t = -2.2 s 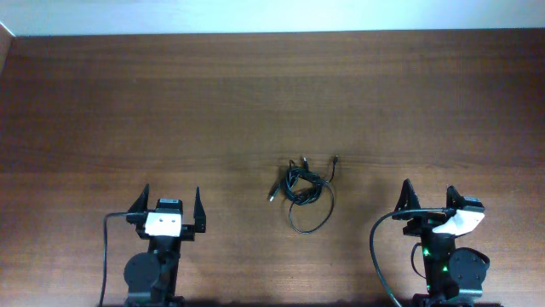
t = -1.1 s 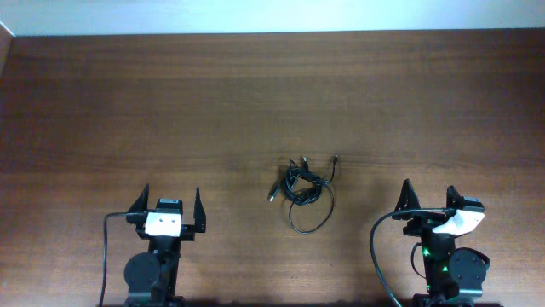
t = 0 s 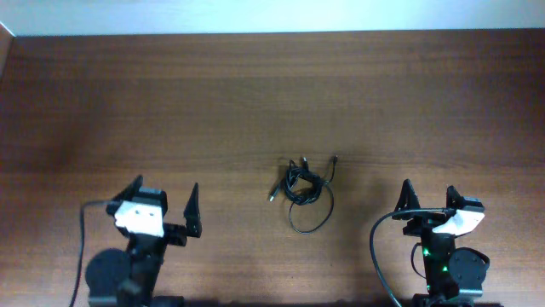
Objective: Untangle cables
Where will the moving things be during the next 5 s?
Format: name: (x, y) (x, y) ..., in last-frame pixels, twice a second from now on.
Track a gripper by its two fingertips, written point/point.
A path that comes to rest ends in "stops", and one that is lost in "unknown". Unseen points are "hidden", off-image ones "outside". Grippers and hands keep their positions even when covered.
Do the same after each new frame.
tangled black cable bundle: (305, 188) (305, 188) (305, 188) (305, 188) (307, 188) (296, 173) (281, 157) (287, 164) (303, 176) (309, 175) (290, 149)
robot's left gripper: (146, 177)/(198, 185) (214, 134)/(246, 149) (263, 154)/(291, 162) (272, 170)/(292, 170) (278, 175)/(293, 175) (292, 181)/(292, 181) (261, 142)/(261, 142) (271, 147)/(271, 147) (297, 160)/(297, 160) (300, 150)/(300, 150) (287, 139)/(287, 139)
robot's right gripper: (407, 181)/(447, 188) (407, 181)/(447, 188) (407, 181)/(447, 188) (407, 181)/(447, 188) (407, 181)/(447, 187) (407, 181)/(447, 187) (412, 179)/(445, 189) (383, 186)/(399, 194) (311, 177)/(330, 177) (302, 170)/(302, 169) (302, 160)/(303, 155)

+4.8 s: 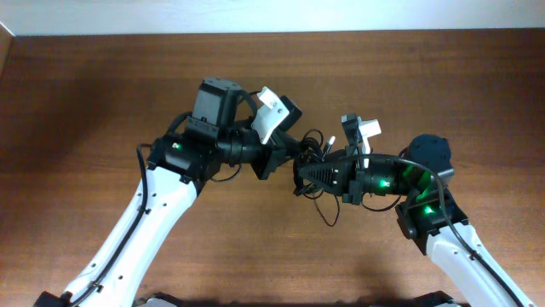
tangled black cable bundle: (313, 170) (272, 132) (296, 152) (295, 148) (308, 156) (294, 147) (290, 142) (300, 146) (311, 137) (314, 122) (310, 138)
robot's left gripper: (303, 149)/(303, 149) (242, 124)/(242, 124) (281, 138)/(281, 138) (282, 148)/(282, 148) (294, 159)/(294, 159) (290, 127)/(290, 127) (290, 130)/(290, 130) (301, 137)/(301, 137) (312, 138)/(312, 138) (289, 130)/(289, 130) (261, 128)/(293, 129)
robot's right gripper: (301, 169)/(301, 169) (309, 149)/(310, 149) (292, 148)/(299, 152) (296, 134)/(296, 134) (329, 126)/(329, 126) (305, 146)/(316, 155) (305, 151)/(309, 160) (301, 131)/(304, 147) (304, 127)/(304, 127) (319, 115)/(319, 115) (314, 127)/(314, 128)

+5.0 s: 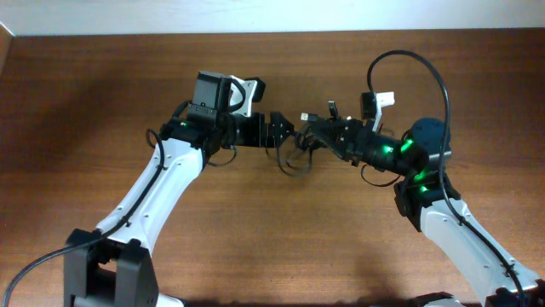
tangled black cable bundle: (310, 138) (326, 142) (329, 139) (303, 130) (285, 112) (271, 130) (257, 158) (256, 164) (258, 164) (262, 163) (268, 152)
robot's left gripper: (261, 128)/(293, 129) (282, 134)/(294, 140) (304, 138)/(311, 141) (302, 125)/(302, 125) (275, 101)/(275, 101) (253, 104)/(253, 104) (205, 159)/(239, 139) (247, 174)/(264, 155) (259, 182)/(262, 170) (263, 179)/(263, 179) (260, 157)/(260, 157)
robot's right gripper: (314, 127)/(314, 128) (322, 130)/(323, 130) (323, 129)/(323, 129) (316, 130)/(316, 130) (315, 152)/(315, 152) (315, 155)/(328, 163) (315, 160)/(329, 170) (315, 162)/(330, 173) (316, 166)/(331, 177) (316, 169)/(331, 180) (317, 175)/(326, 184)

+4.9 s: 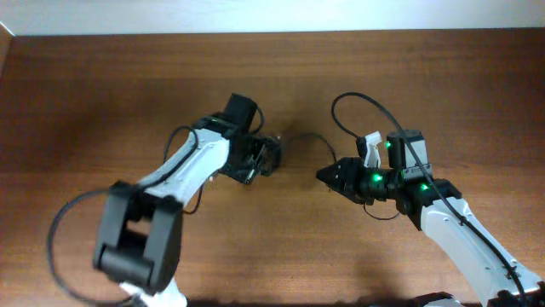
tangled black cable bundle: (266, 155) (278, 139) (284, 145) (281, 143) (293, 136) (297, 136) (298, 138) (309, 141) (306, 139) (314, 137) (323, 143)
robot's left gripper: (259, 170)/(259, 170) (266, 147)/(266, 147) (280, 153)/(280, 153) (274, 147)/(274, 147) (292, 140)/(292, 140) (295, 144)/(295, 144) (302, 138)/(302, 138) (305, 145)/(305, 145) (304, 140)/(304, 140) (306, 139)/(306, 139) (320, 145)/(320, 145)
robot's right gripper: (318, 175)/(327, 183) (288, 167)/(297, 177) (295, 156)/(301, 164) (310, 177)/(310, 177) (295, 159)/(303, 172) (311, 145)/(315, 158) (319, 148)/(325, 163) (323, 148)/(334, 157) (318, 156)/(325, 159) (339, 152)/(355, 145) (324, 150)/(340, 139)

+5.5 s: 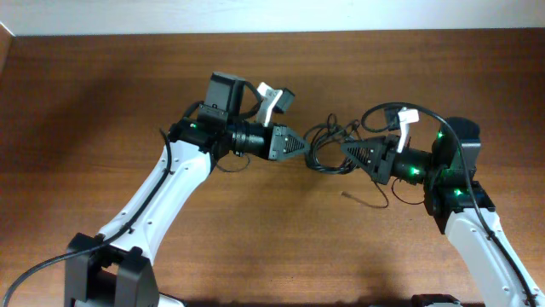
tangled black cable bundle: (333, 150) (335, 147) (337, 145) (340, 147) (328, 155) (339, 148) (350, 145) (343, 150) (336, 155) stops
robot's left gripper: (306, 146)/(308, 146) (295, 163)/(315, 141) (308, 158)/(315, 138) (333, 165)/(335, 162) (316, 161)/(317, 161) (324, 147)/(324, 147) (333, 148)/(334, 148) (292, 154)/(301, 153) (314, 159)/(321, 153) (325, 163)/(325, 163) (304, 159)/(304, 159)
robot's right gripper: (342, 147)/(343, 146) (355, 132)/(355, 132) (343, 138)/(344, 138) (342, 140)/(342, 140) (334, 158)/(334, 158) (353, 155)/(353, 155) (366, 151)/(366, 151) (360, 156)/(360, 156) (352, 158)/(353, 158) (350, 151)/(350, 151) (353, 136)/(353, 136)

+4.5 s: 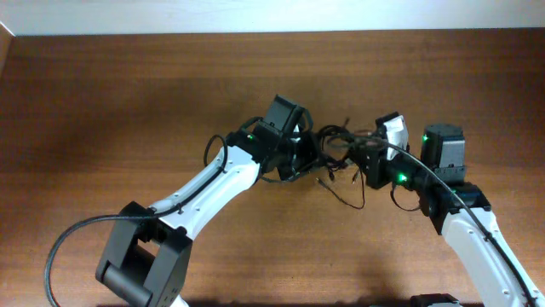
tangled black cable bundle: (337, 153) (337, 153) (327, 158) (316, 162) (307, 165) (307, 165) (312, 165) (321, 161) (328, 176) (313, 170) (293, 157)
robot's left gripper: (325, 163)/(325, 163) (304, 159)/(304, 159) (309, 145)/(309, 145) (254, 161)/(291, 161) (274, 153)/(289, 147) (281, 162)/(291, 157) (288, 160)/(293, 158) (300, 148)/(300, 148) (325, 159)/(325, 159) (305, 145)/(305, 145) (294, 146)/(294, 146)
robot's right gripper: (350, 151)/(350, 151) (353, 136)/(353, 136) (354, 139)/(358, 139) (368, 158)/(383, 164) (370, 159)/(385, 166) (370, 161)/(384, 168) (370, 163)/(384, 169) (359, 168)/(371, 171) (339, 165)/(345, 161) (346, 165)/(346, 164) (374, 153)/(374, 153)

